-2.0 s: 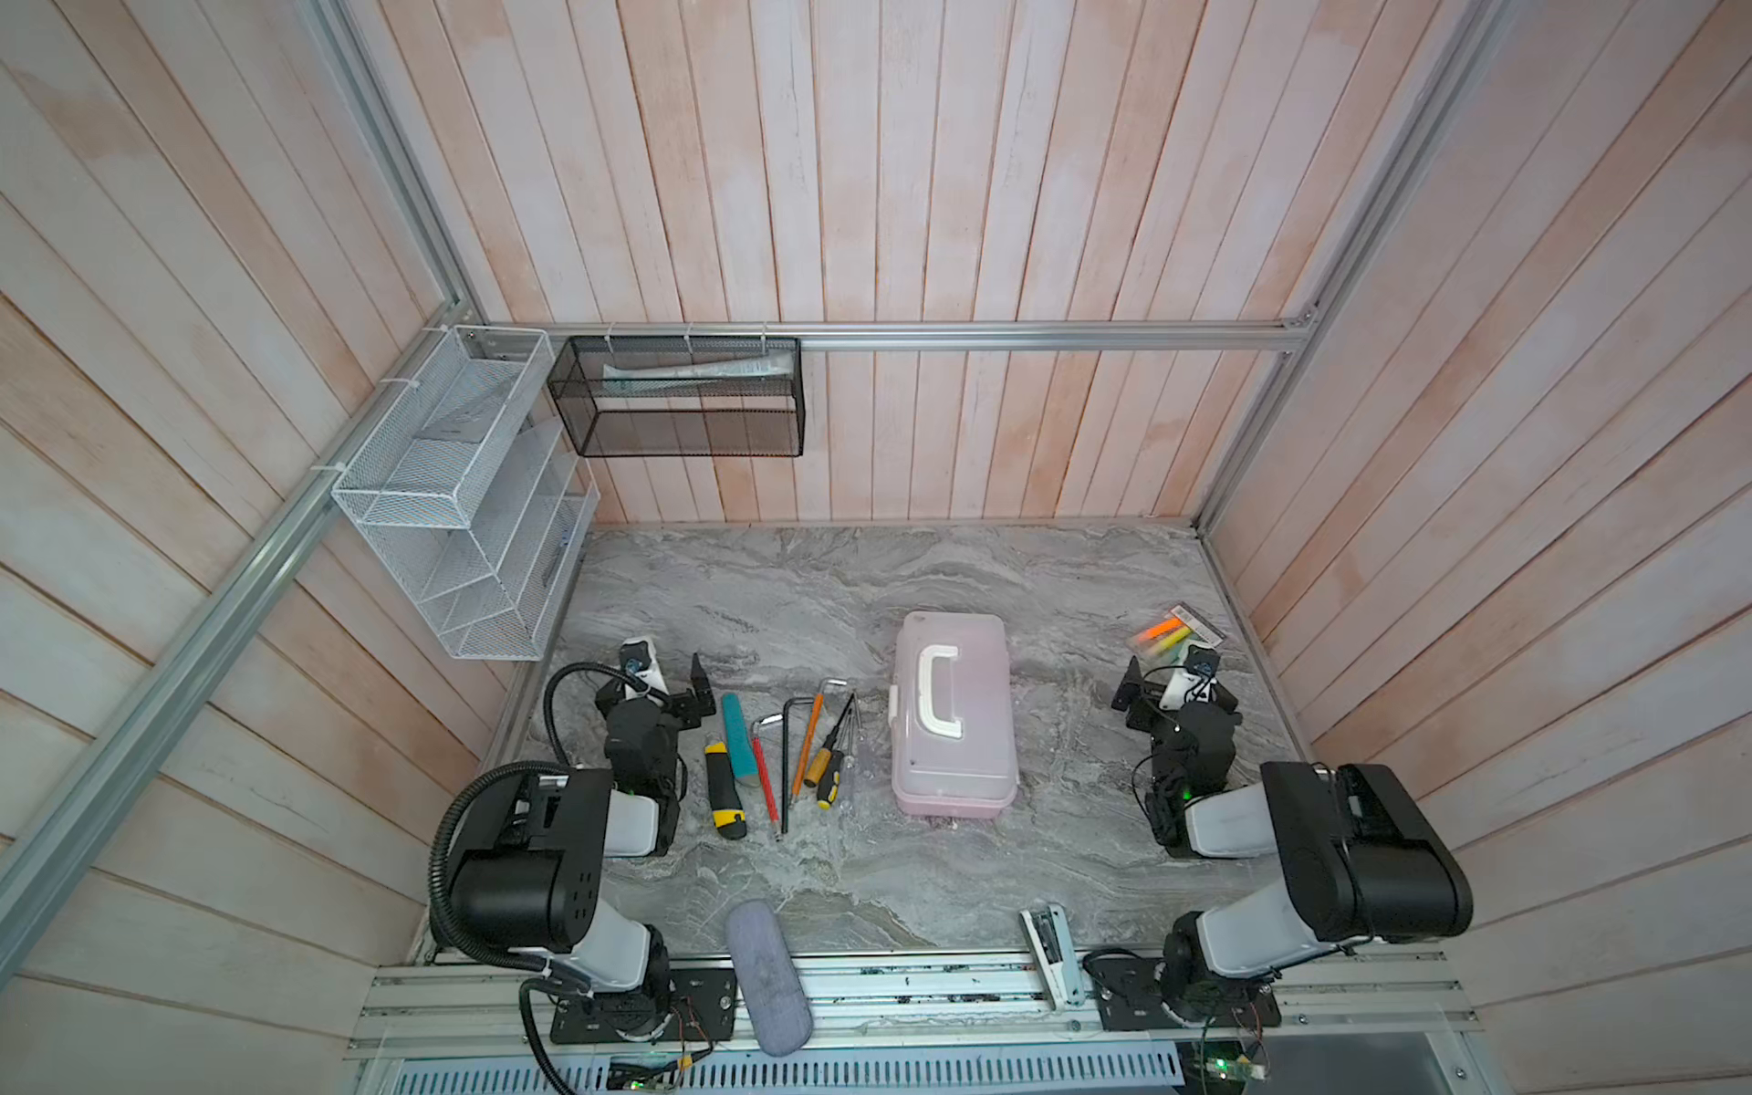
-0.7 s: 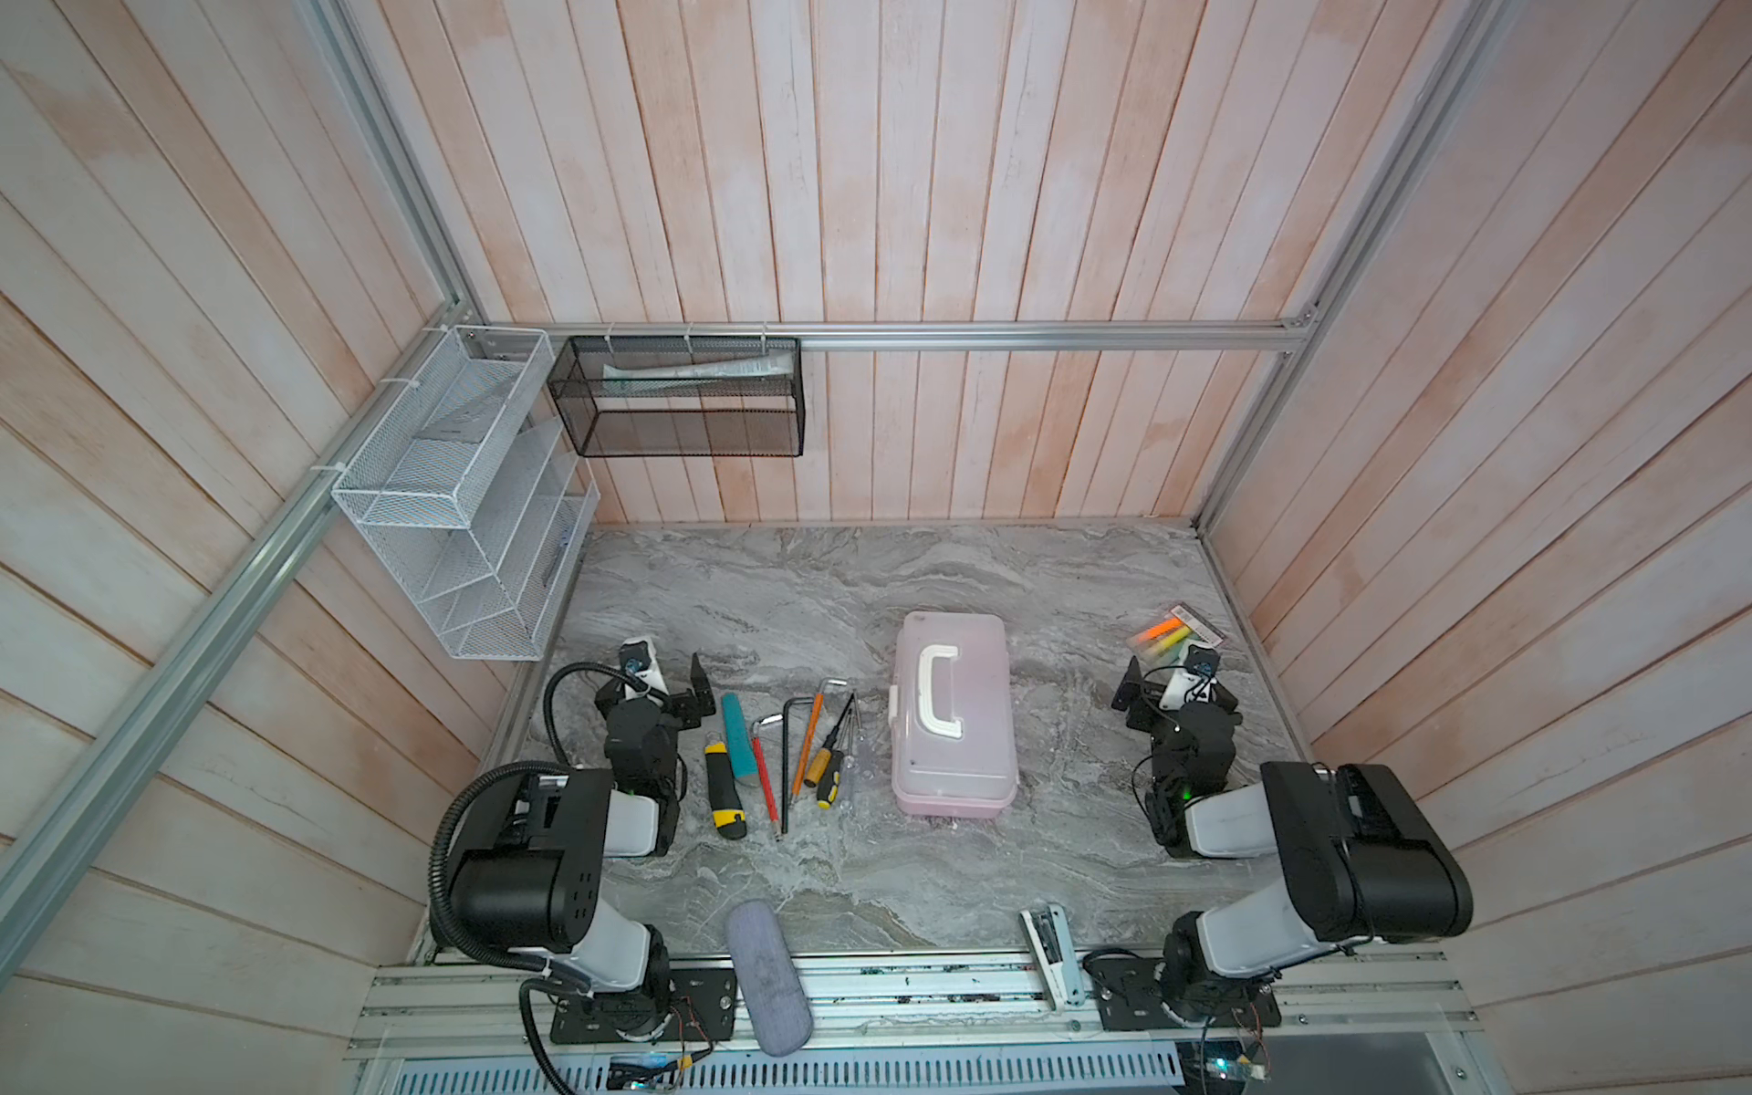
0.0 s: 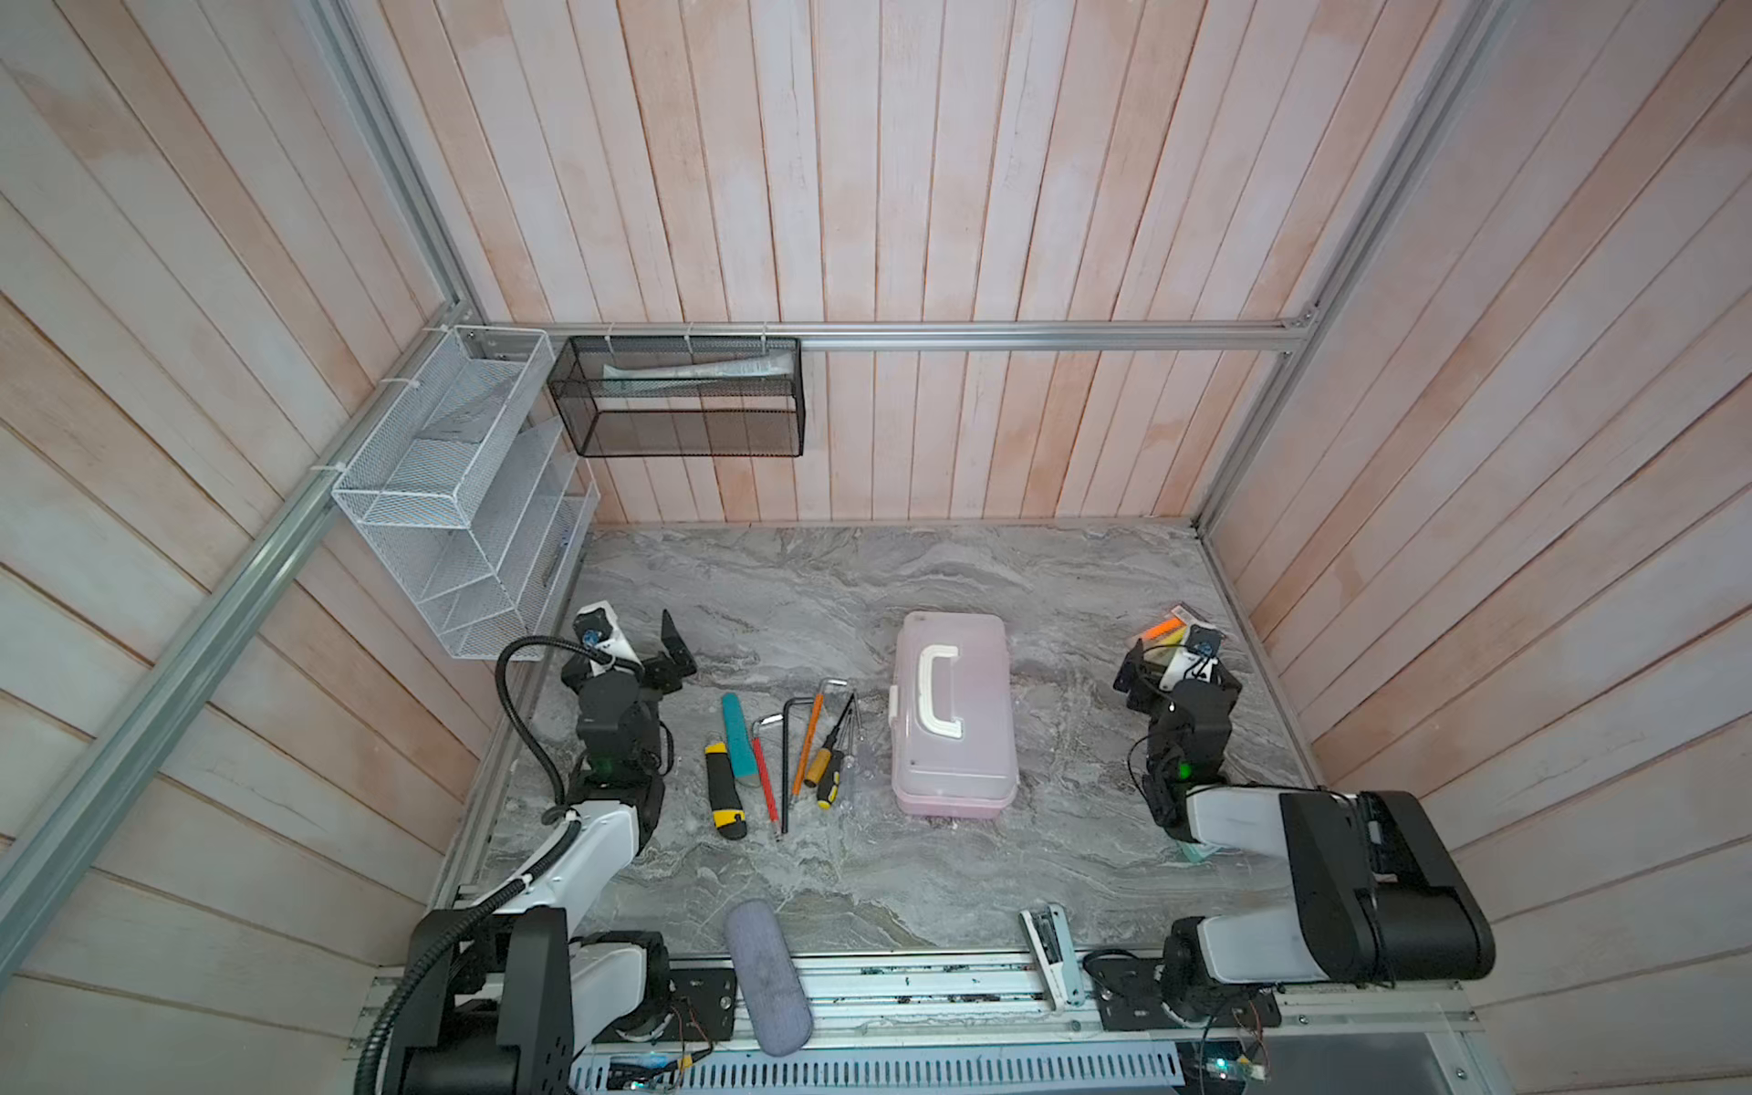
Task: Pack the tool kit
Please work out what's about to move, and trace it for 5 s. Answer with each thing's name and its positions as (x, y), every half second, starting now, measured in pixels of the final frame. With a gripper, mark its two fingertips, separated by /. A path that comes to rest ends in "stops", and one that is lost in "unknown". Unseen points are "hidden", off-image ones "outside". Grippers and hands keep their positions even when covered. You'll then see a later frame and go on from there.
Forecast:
robot's left gripper: (596, 638)/(665, 616) (712, 643)/(763, 632) (801, 678)/(842, 673) (826, 703)/(866, 699) (855, 730)/(895, 727) (862, 710)/(901, 705) (865, 696)/(903, 692) (872, 699)/(898, 693) (888, 702)/(901, 691) stops
robot's right gripper: (1140, 644)/(1209, 661) (1092, 542)/(1144, 559) (939, 627)/(969, 635) (923, 678)/(946, 687) (908, 684)/(932, 693) (908, 686)/(921, 695) (922, 687)/(925, 690) (957, 676)/(956, 680) stops

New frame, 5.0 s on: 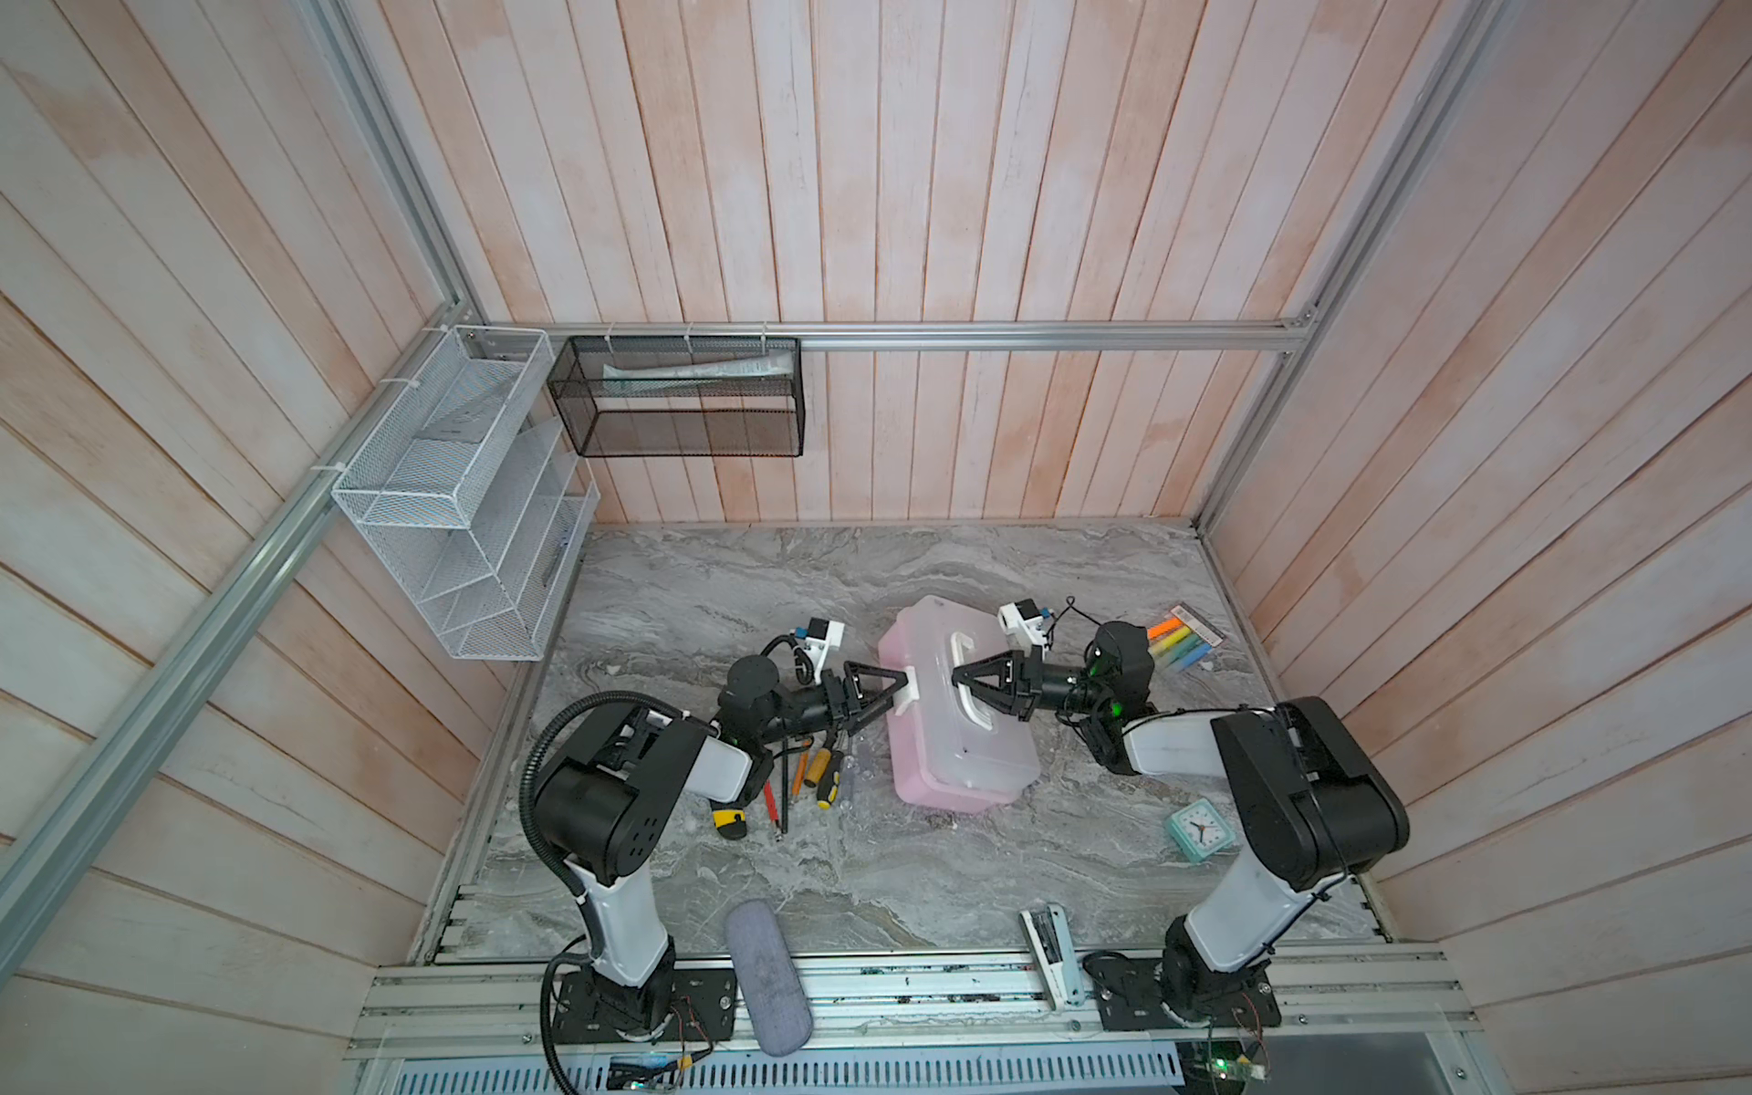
pink toolbox with clear lid: (961, 704) (964, 698) (976, 683) (981, 677) (975, 679) (962, 682) (942, 687) (973, 674) (980, 675) (1002, 670) (1017, 669)
robot's left gripper: (897, 697)/(907, 680) (881, 678)/(895, 661) (835, 664)/(872, 652) (856, 658)/(889, 647) (916, 635)/(937, 623) (939, 643)/(960, 627) (983, 625)/(1004, 613) (1048, 605)/(1073, 592) (1036, 603)/(1070, 592) (1058, 604)/(1095, 593) (1010, 606)/(1046, 594)
robot's right gripper: (954, 678)/(953, 681) (948, 669)/(949, 673) (935, 667)/(940, 669) (964, 635)/(965, 639) (963, 639)/(963, 644) (966, 647)/(968, 656) (1027, 625)/(1035, 641) (1085, 642)/(1096, 663) (1111, 652)/(1128, 678) (1116, 653)/(1134, 679) (1145, 645)/(1172, 672)

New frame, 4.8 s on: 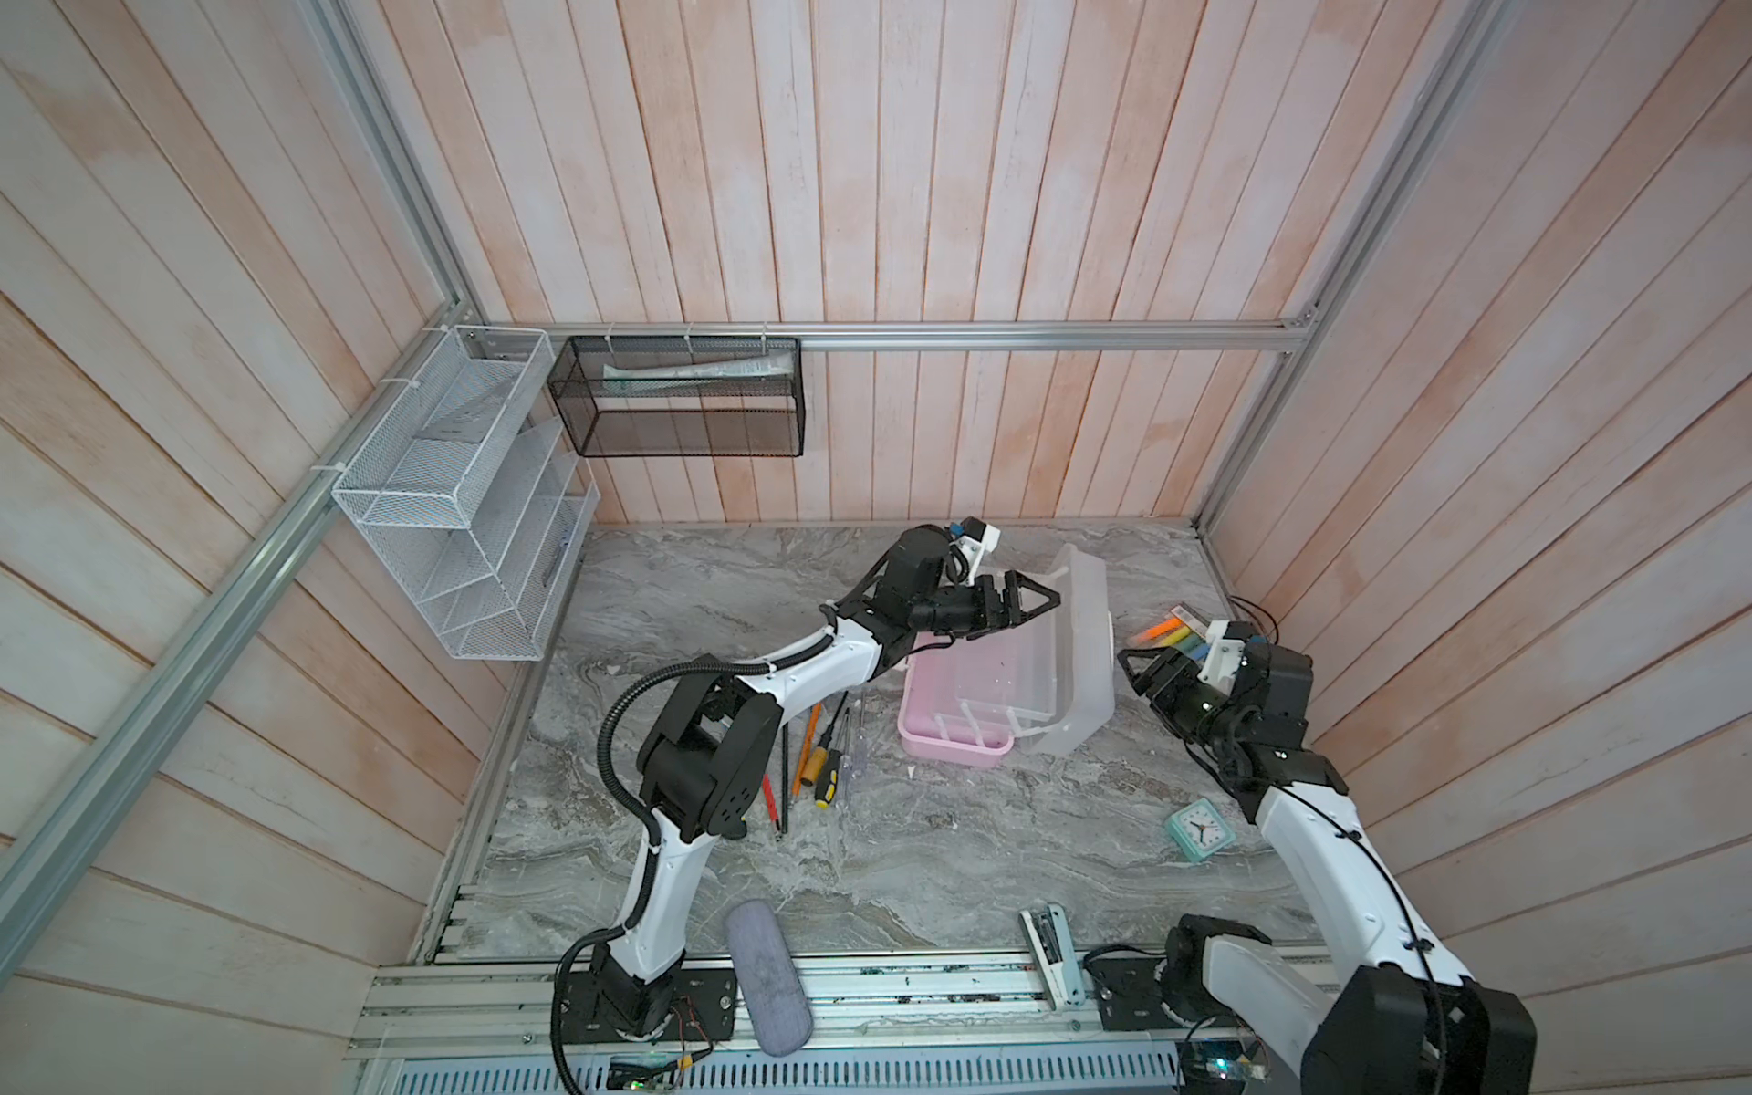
black hex key: (786, 761) (786, 761) (786, 761) (786, 761) (786, 761) (786, 761) (788, 760) (790, 758) (795, 728) (902, 658) (952, 651)
robot's left gripper: (1022, 612)/(1058, 600) (1006, 599)/(1041, 588) (875, 602)/(932, 599) (765, 708)/(793, 701) (770, 733)/(787, 730) (780, 749)/(792, 747) (785, 743)/(794, 742) (787, 739)/(790, 739) (791, 705)/(794, 705) (910, 599)/(913, 599) (963, 632)/(965, 633)
robot's right gripper: (1122, 654)/(1144, 681) (1160, 621)/(1194, 646) (1022, 636)/(1060, 642) (954, 661)/(990, 662) (949, 658)/(984, 659) (947, 659)/(982, 661) (950, 659)/(985, 661) (955, 661)/(989, 664) (959, 653)/(990, 659) (1013, 613)/(1041, 625) (1016, 622)/(1043, 634)

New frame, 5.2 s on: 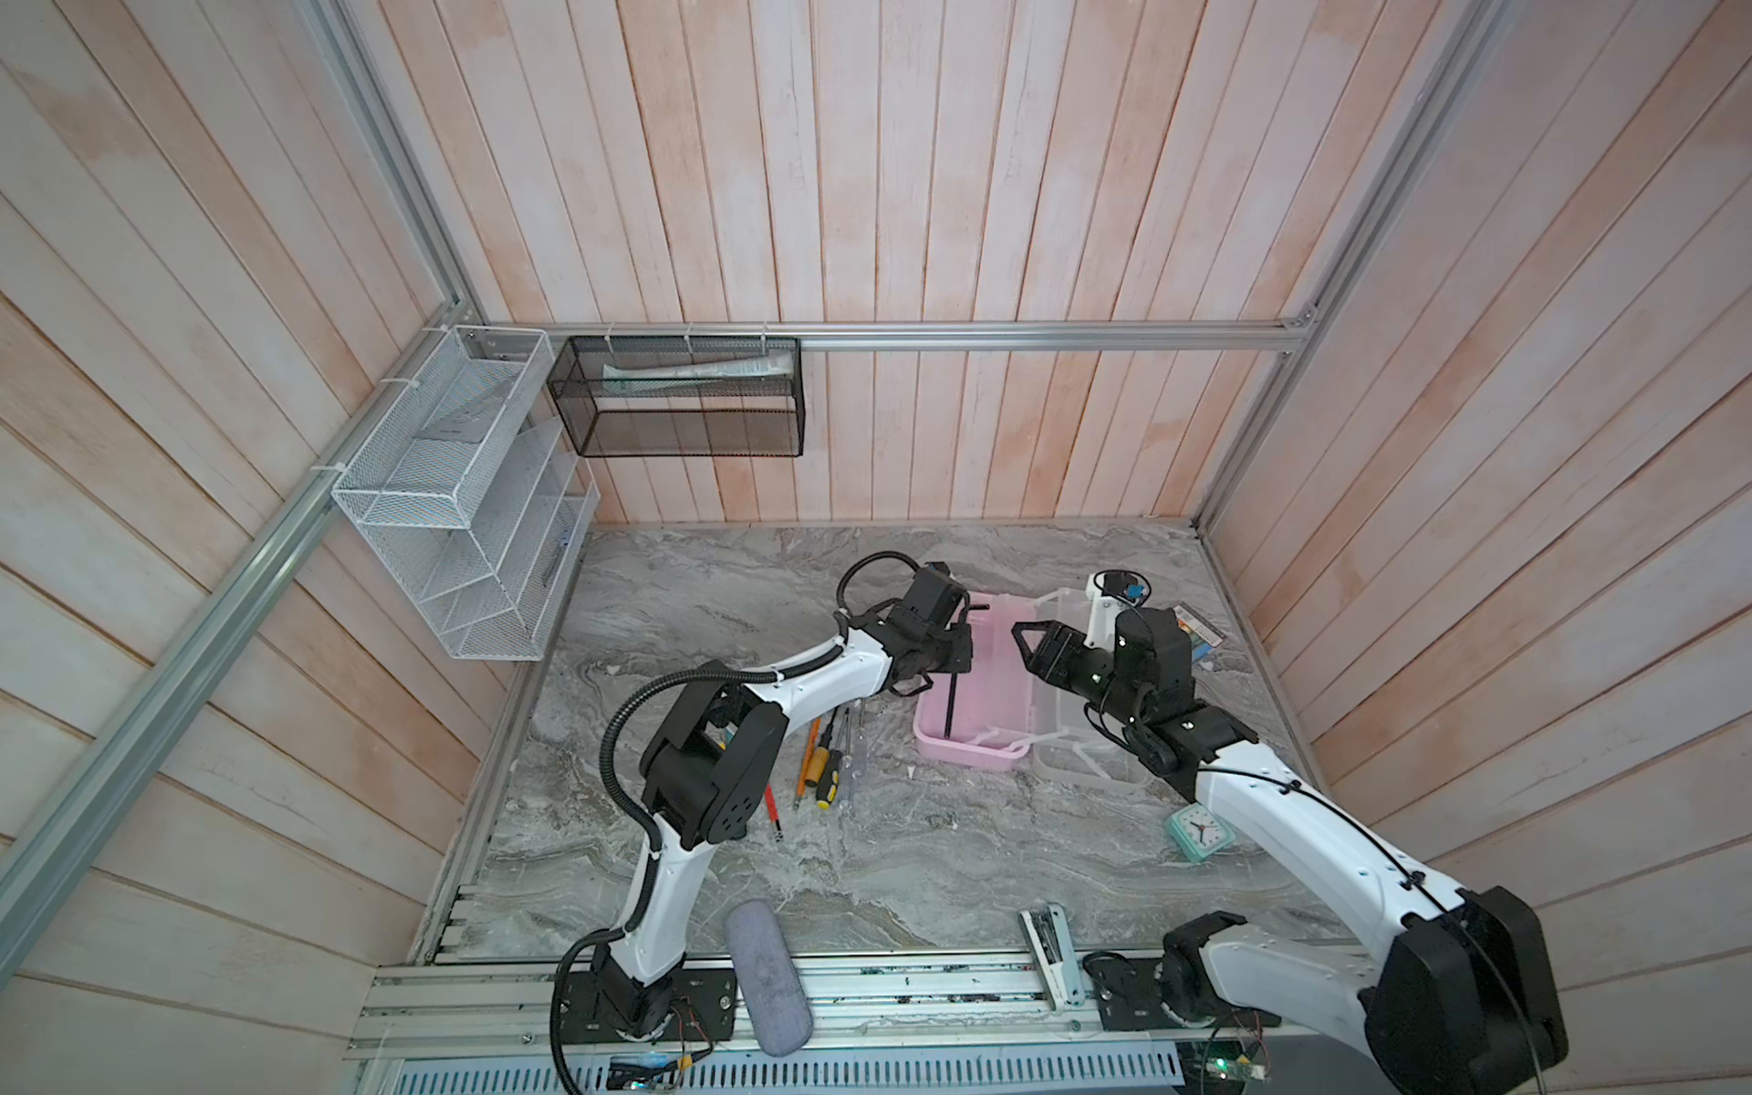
robot's left gripper: (958, 648)/(961, 648) (960, 656)/(967, 656) (946, 650)/(968, 651) (815, 678)/(849, 678) (756, 779)/(784, 773) (760, 789)/(781, 785) (769, 793)/(784, 790) (784, 776)/(795, 775) (790, 767)/(795, 766) (791, 748)/(796, 748) (833, 693)/(838, 693)
robot's right gripper: (1016, 627)/(1043, 639) (1014, 629)/(1040, 640) (1010, 628)/(1038, 639) (954, 641)/(982, 644) (935, 661)/(962, 664) (932, 661)/(960, 665) (932, 659)/(959, 662) (935, 659)/(961, 664) (933, 661)/(959, 666) stops

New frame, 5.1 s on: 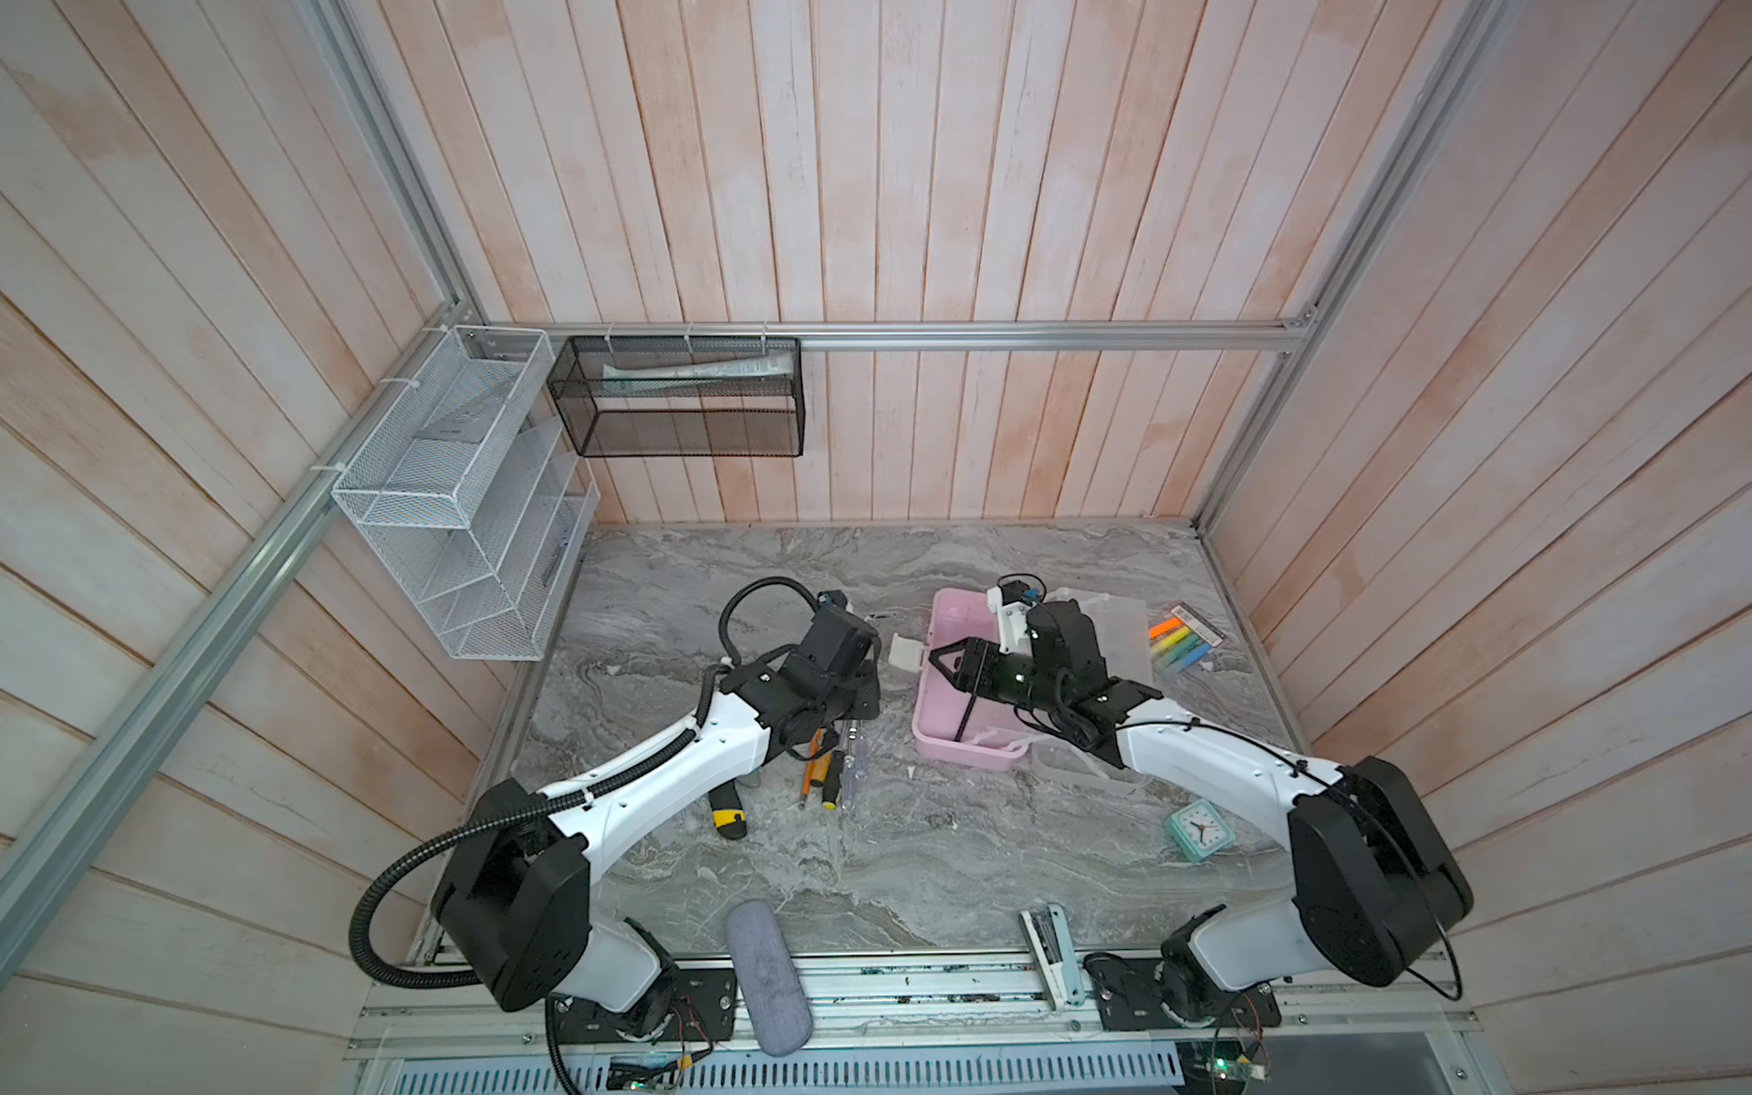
red hex key: hidden (953, 646) (958, 665) (947, 693) stops
robot's left gripper: (855, 683)/(860, 683) (953, 656)/(957, 657) (953, 678)/(957, 678) (945, 700)/(949, 699) (940, 712)/(951, 711) (909, 674)/(941, 674) (806, 715)/(834, 714) (805, 725)/(824, 725) (805, 721)/(819, 721) (809, 722)/(814, 722) (794, 720)/(798, 720)
robot's right gripper: (930, 656)/(952, 663) (977, 633)/(999, 642) (995, 641)/(1017, 652) (995, 648)/(1017, 659) (992, 653)/(1015, 664) (991, 641)/(1015, 649) (953, 646)/(978, 650) (947, 653)/(972, 658) stops

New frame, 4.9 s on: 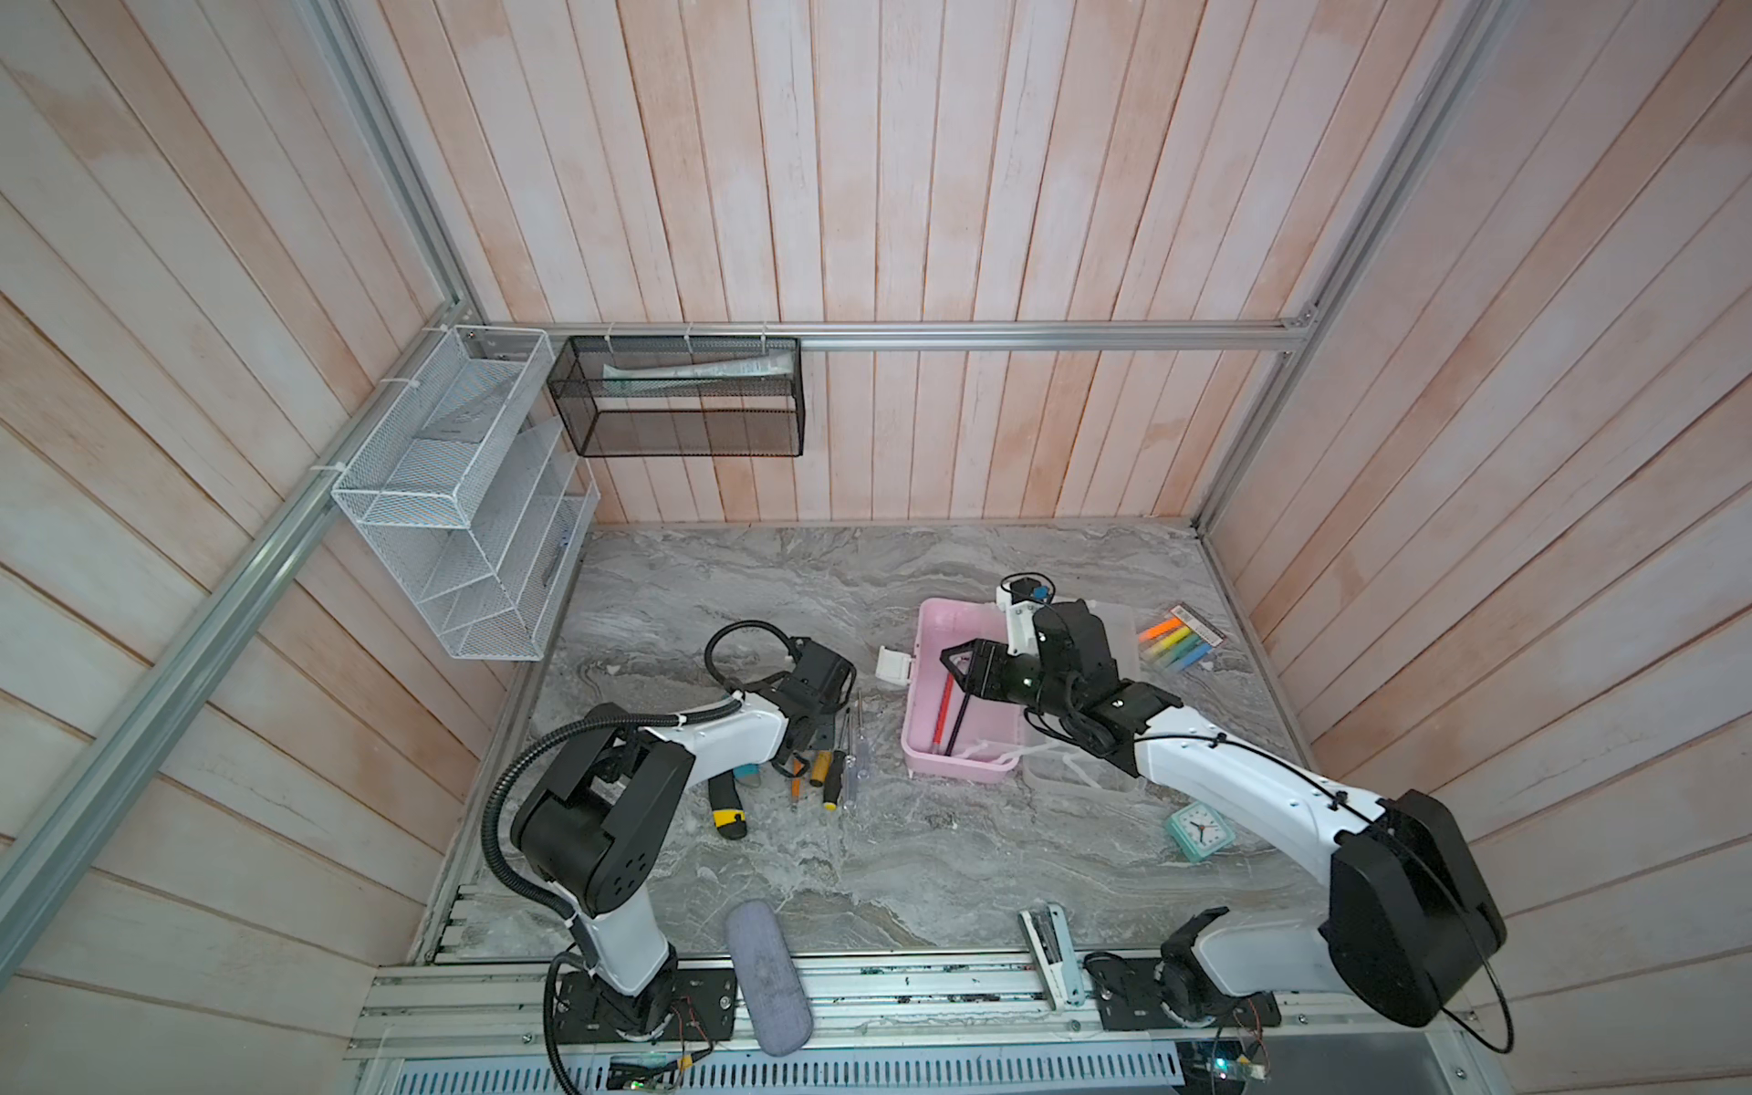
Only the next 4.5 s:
orange hex key: (805, 745) (881, 668) (935, 669) (940, 688) stops
robot's left gripper: (797, 722)/(802, 723) (881, 636)/(886, 636) (937, 648)/(942, 648) (940, 661)/(944, 662) (936, 661)/(945, 662) (812, 650)/(846, 647) (717, 770)/(766, 755) (700, 812)/(744, 794) stops
robot's right gripper: (943, 655)/(967, 660) (961, 636)/(984, 642) (976, 628)/(1000, 635) (979, 636)/(1003, 644) (980, 636)/(1003, 644) (935, 649)/(964, 650) (889, 689)/(919, 688) (879, 700)/(904, 701) stops

